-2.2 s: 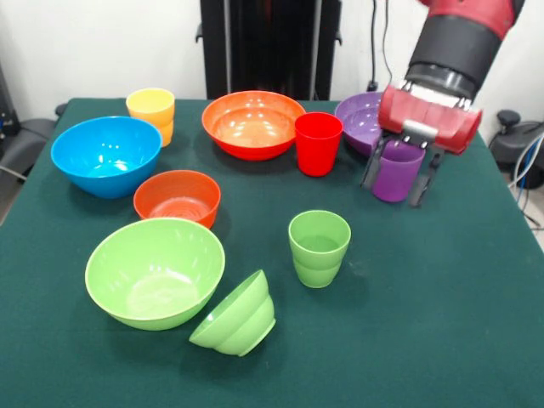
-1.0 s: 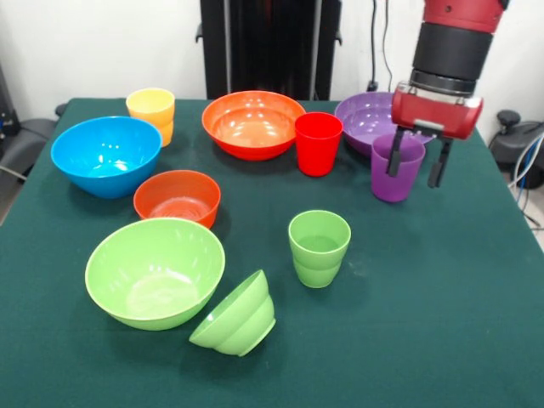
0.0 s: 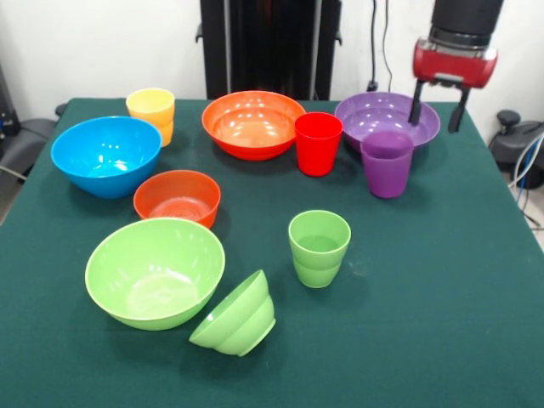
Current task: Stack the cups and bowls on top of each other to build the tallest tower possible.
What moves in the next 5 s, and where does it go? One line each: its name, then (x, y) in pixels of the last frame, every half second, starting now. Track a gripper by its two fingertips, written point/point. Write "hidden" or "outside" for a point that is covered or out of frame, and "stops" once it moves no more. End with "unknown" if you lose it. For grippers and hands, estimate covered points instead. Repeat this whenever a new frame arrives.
gripper: (451, 131)/(421, 125) (462, 115)/(433, 110) (459, 115)/(430, 109) (442, 119)/(414, 112) (423, 141)/(395, 134) (421, 163)/(393, 156) (418, 168)/(390, 161) (418, 168)/(390, 161) (416, 168)/(388, 161) (427, 162)/(398, 155) (432, 155)/(402, 148)

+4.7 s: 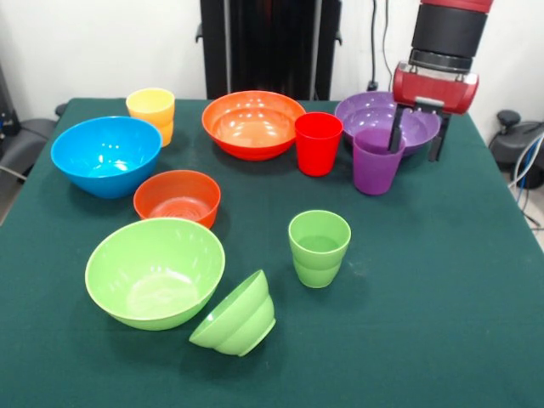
purple cup: (377, 161) (377, 161) (377, 161) (377, 161) (377, 161) (377, 161) (377, 161) (377, 159) (371, 153) (367, 147) (361, 123)
purple bowl: (387, 124) (387, 124) (387, 124) (387, 124) (387, 124) (387, 124) (387, 124) (387, 124) (392, 116) (395, 112) (395, 112)
gripper: (431, 159)/(401, 152) (431, 151)/(401, 145) (429, 151)/(399, 144) (425, 151)/(395, 144) (416, 145)/(388, 138) (412, 144)/(384, 137) (413, 157)/(386, 150) (414, 164)/(387, 158) (392, 163)/(391, 162) (388, 161)/(388, 161) (386, 140)/(386, 140)

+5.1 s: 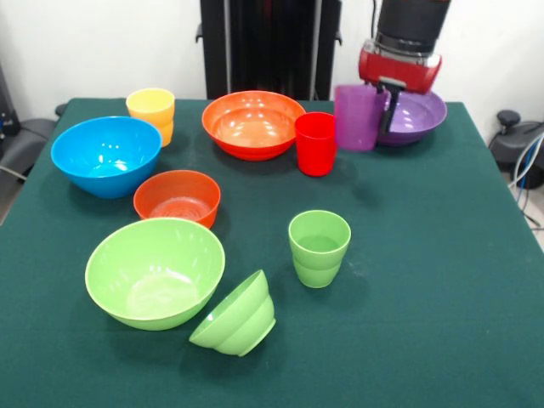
purple cup: (359, 116) (350, 94) (353, 110) (361, 144) (345, 146) (307, 138) (285, 143) (292, 144) (308, 145) (317, 150) (317, 165)
gripper: (382, 130)/(382, 130) (372, 105)/(372, 105) (380, 128)/(380, 128) (391, 162)/(391, 162) (378, 164)/(378, 164) (335, 155)/(335, 155) (313, 160)/(313, 160) (317, 161)/(317, 161) (336, 160)/(336, 160) (346, 164)/(346, 164) (346, 181)/(346, 181)

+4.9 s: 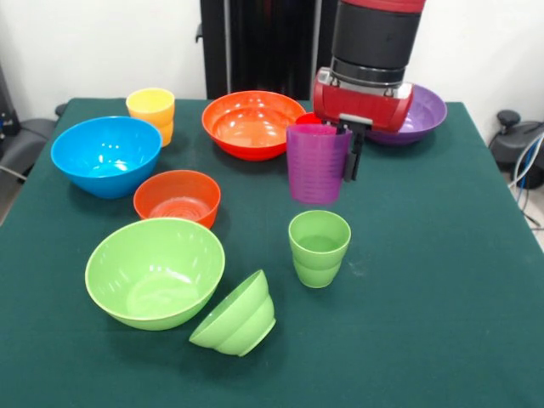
purple cup: (317, 162) (315, 175) (311, 178) (308, 180) (315, 178) (323, 168) (326, 161) (326, 164) (325, 167) (311, 184) (305, 199)
gripper: (346, 175)/(346, 175) (344, 189)/(344, 189) (339, 194)/(339, 194) (335, 199)/(335, 199) (342, 197)/(342, 197) (350, 188)/(350, 188) (353, 178)/(353, 178) (356, 184)/(356, 184) (355, 188)/(355, 188) (344, 203)/(344, 203) (334, 225)/(334, 225)

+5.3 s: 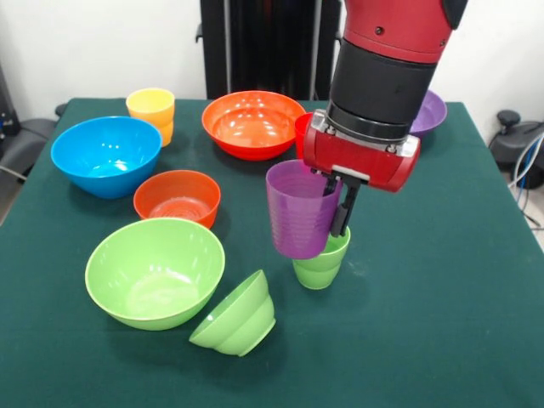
purple cup: (303, 207) (303, 214) (303, 217) (303, 217) (303, 217) (308, 217) (314, 216) (316, 203) (316, 184) stops
gripper: (333, 232)/(333, 232) (333, 238)/(333, 238) (333, 242)/(333, 242) (333, 242)/(333, 242) (333, 242)/(333, 242) (338, 241)/(338, 241) (345, 241)/(345, 241) (346, 231)/(346, 231) (346, 207)/(346, 207) stops

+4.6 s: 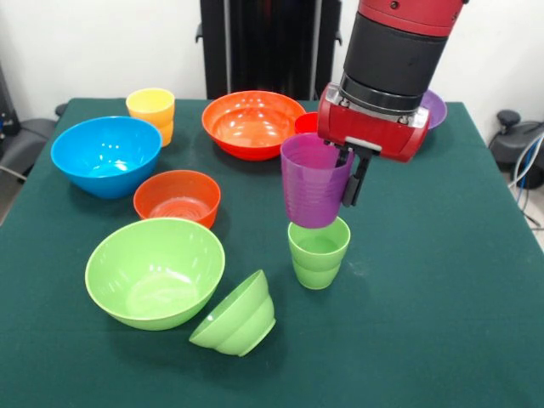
purple cup: (315, 179) (318, 181) (325, 185) (329, 188) (317, 190) (312, 188) (309, 187) (309, 188) (317, 192) (322, 197) (318, 200)
gripper: (345, 202)/(345, 202) (347, 203)/(347, 203) (354, 209)/(354, 209) (359, 211)/(359, 211) (345, 212)/(345, 212) (341, 211)/(341, 211) (336, 210)/(336, 210) (335, 209)/(335, 209) (345, 212)/(345, 212) (350, 218)/(350, 218) (345, 221)/(345, 221)

